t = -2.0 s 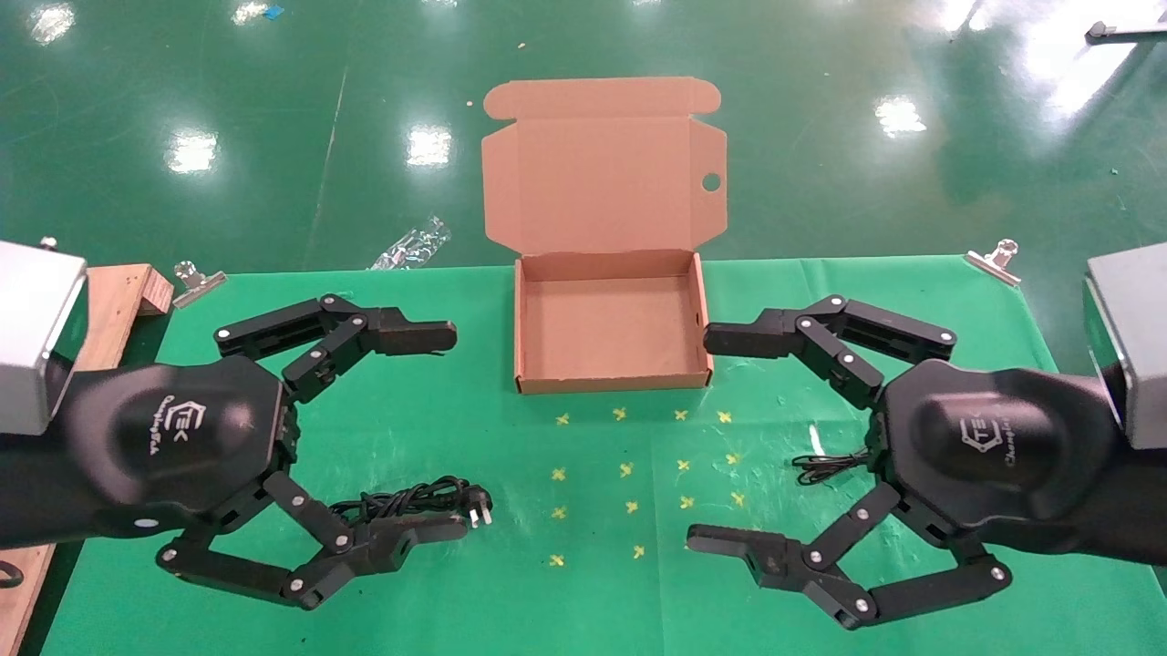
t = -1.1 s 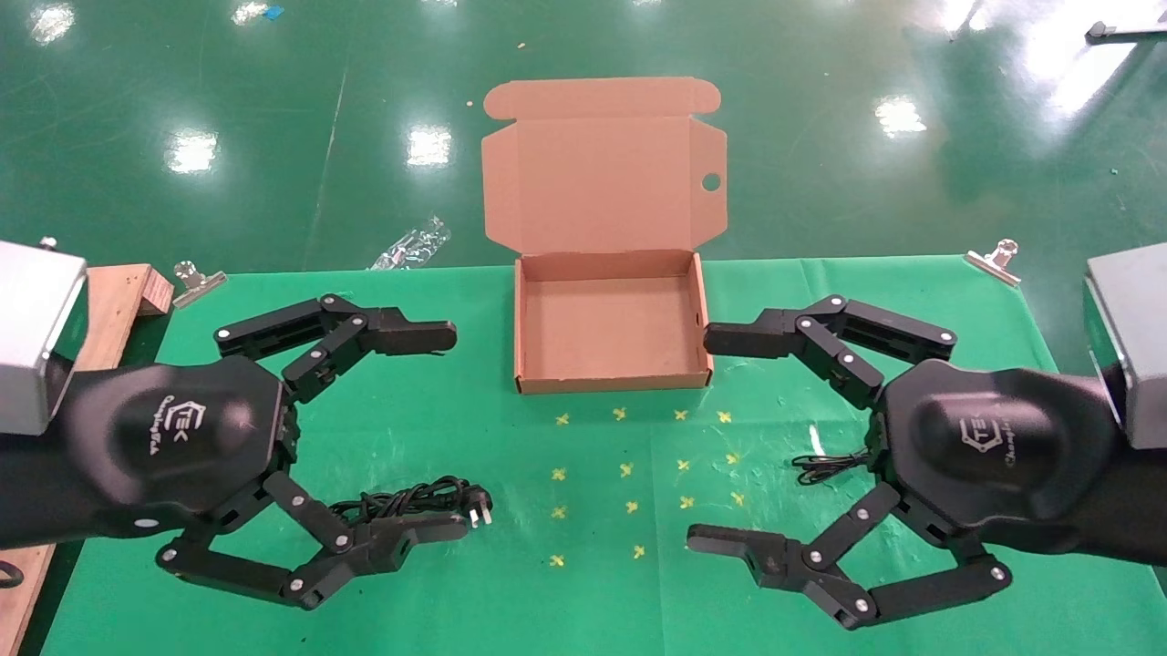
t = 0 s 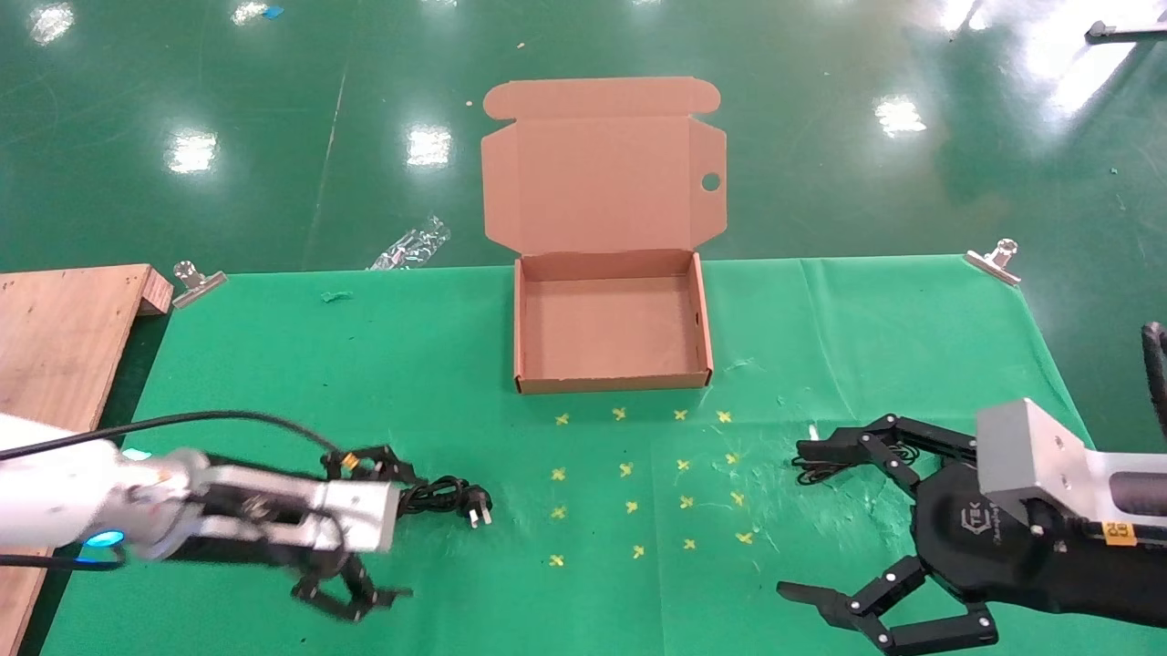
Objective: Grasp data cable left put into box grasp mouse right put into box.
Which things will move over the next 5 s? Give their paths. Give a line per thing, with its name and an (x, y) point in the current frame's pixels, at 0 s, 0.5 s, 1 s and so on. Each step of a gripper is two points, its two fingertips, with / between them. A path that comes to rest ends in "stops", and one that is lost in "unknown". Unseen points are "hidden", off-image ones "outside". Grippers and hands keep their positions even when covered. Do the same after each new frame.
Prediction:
bundled black power cable: (396, 505) (396, 505) (396, 505) (396, 505) (396, 505) (396, 505) (396, 505) (396, 505) (401, 503) (401, 503) (438, 436)
black wired mouse: (966, 468) (966, 468) (966, 468) (966, 468) (966, 468) (966, 468) (966, 468) (966, 468) (966, 468) (966, 468) (957, 445)
robot's left gripper: (399, 581)/(415, 496) (397, 541)/(405, 467) (400, 536)/(409, 465) (401, 536)/(410, 465) (401, 536)/(410, 464) (401, 536)/(409, 464) (402, 534)/(410, 466) (406, 525)/(412, 476) (411, 512)/(414, 490) (411, 506)/(413, 491) (472, 438)/(472, 423)
robot's right gripper: (808, 569)/(821, 462) (816, 567)/(830, 461) (839, 586)/(850, 486) (893, 564)/(898, 482) (877, 500)/(882, 430) (875, 487)/(882, 422) (874, 486)/(881, 422) (871, 478)/(877, 431) (869, 465)/(871, 444) (869, 458)/(870, 452) (882, 396)/(882, 391)

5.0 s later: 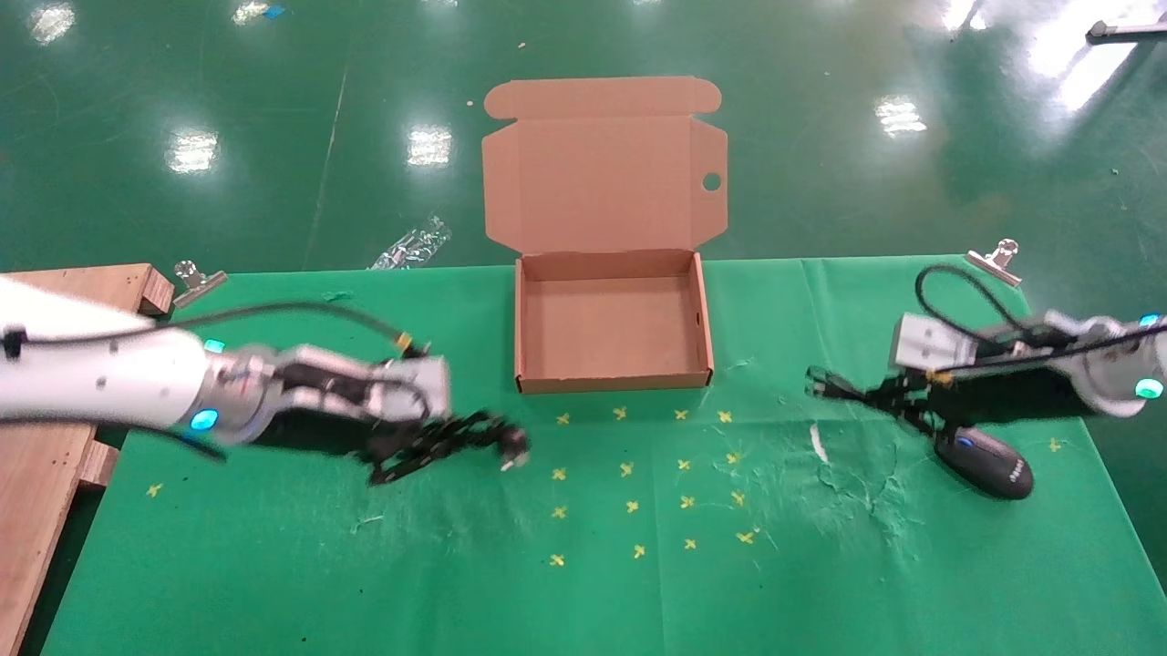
bundled black power cable: (438, 436) (637, 319) (632, 319) stops
black wired mouse: (957, 445) (924, 399) (921, 399) (874, 349) (712, 243) (587, 298) (601, 335) (611, 339) stops
robot's left gripper: (472, 438)/(472, 423) (612, 329)/(611, 315) (629, 326)/(628, 312) (600, 290)/(596, 265) (467, 202)/(443, 157) (456, 205)/(423, 145) stops
robot's right gripper: (882, 396)/(882, 391) (894, 338)/(895, 332) (898, 350)/(899, 345) (892, 273)/(894, 267) (727, 182)/(728, 176) (615, 257)/(615, 251) (667, 292)/(667, 287) (668, 296)/(669, 286) (662, 316)/(666, 283) (646, 363)/(661, 303) (644, 391)/(669, 314)

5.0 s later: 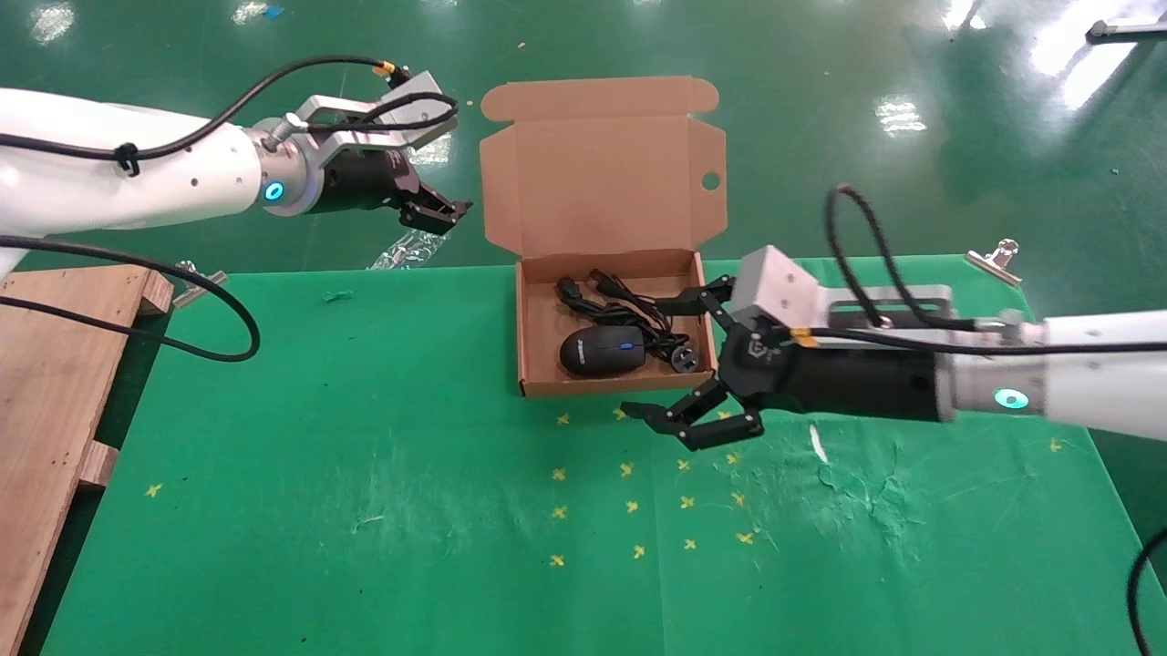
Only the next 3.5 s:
robot's left gripper: (456, 206)/(422, 143) (474, 249)/(440, 190) (511, 319)/(476, 261) (525, 364)/(493, 296) (496, 429)/(476, 325) (434, 533)/(434, 372) (438, 525)/(437, 369) (443, 518)/(440, 365)
robot's right gripper: (644, 391)/(669, 314) (667, 423)/(692, 324) (722, 492)/(733, 348) (730, 503)/(739, 353) stops

